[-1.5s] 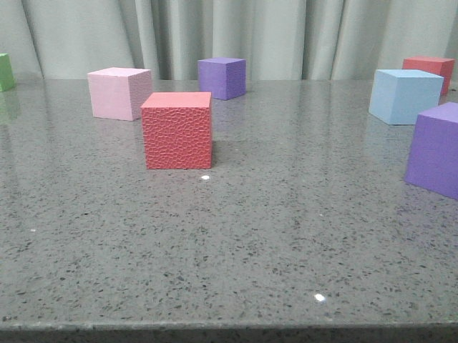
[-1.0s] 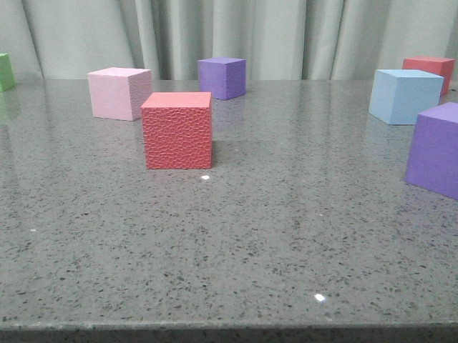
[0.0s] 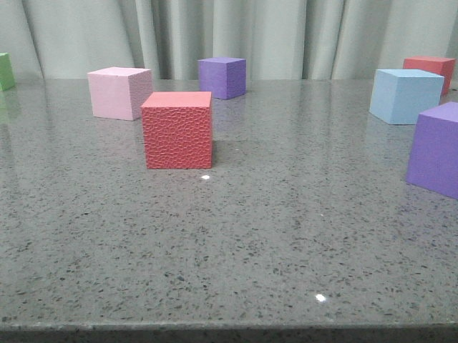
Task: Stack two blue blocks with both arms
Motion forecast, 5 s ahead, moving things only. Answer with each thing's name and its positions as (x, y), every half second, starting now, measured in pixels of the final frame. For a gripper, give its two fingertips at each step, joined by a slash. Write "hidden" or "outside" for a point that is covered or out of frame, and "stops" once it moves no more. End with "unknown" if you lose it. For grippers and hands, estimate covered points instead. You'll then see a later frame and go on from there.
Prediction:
robot's right gripper: outside outside outside outside outside outside outside (411, 31)/outside (390, 78)/(439, 81) (387, 83)/(434, 86) (391, 83)/(430, 86)

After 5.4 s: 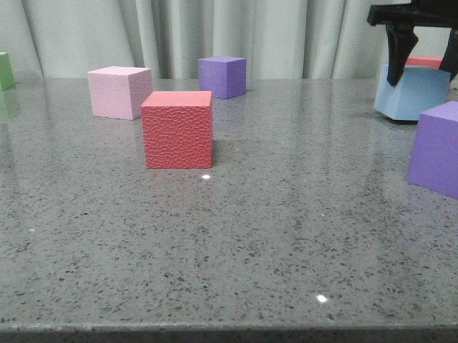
light blue block: (412, 92) (321, 37) (285, 54) (250, 71) (214, 89) (206, 95) (203, 98) stops
robot's right gripper: (390, 80)/(430, 83) (303, 24)/(342, 29) (224, 36)/(265, 44) (200, 55)/(237, 64) (195, 72)/(232, 81) (186, 71)/(230, 83) (181, 43)/(228, 57) outside outside outside outside

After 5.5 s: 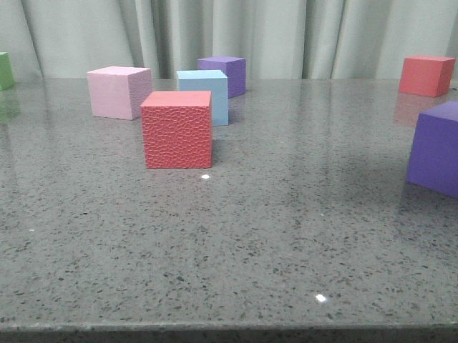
light blue block: hidden hidden hidden hidden (29, 3) (84, 1) (160, 13) (190, 29) (195, 40) (192, 44) (196, 47)
robot's left gripper: outside outside outside outside outside outside outside outside (166, 9)/outside (160, 13)/(196, 0) (157, 13)/outside

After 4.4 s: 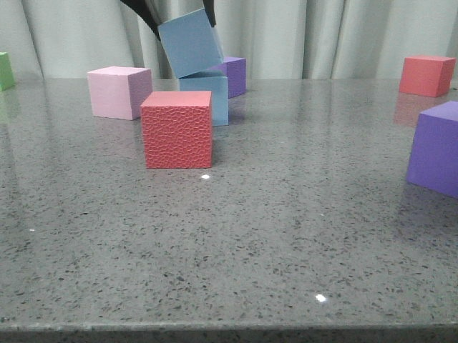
light blue block: (191, 43) (195, 46) (200, 51) stops
robot's left gripper: (161, 12)/(195, 0) (157, 13)/outside outside outside outside outside outside outside outside outside outside

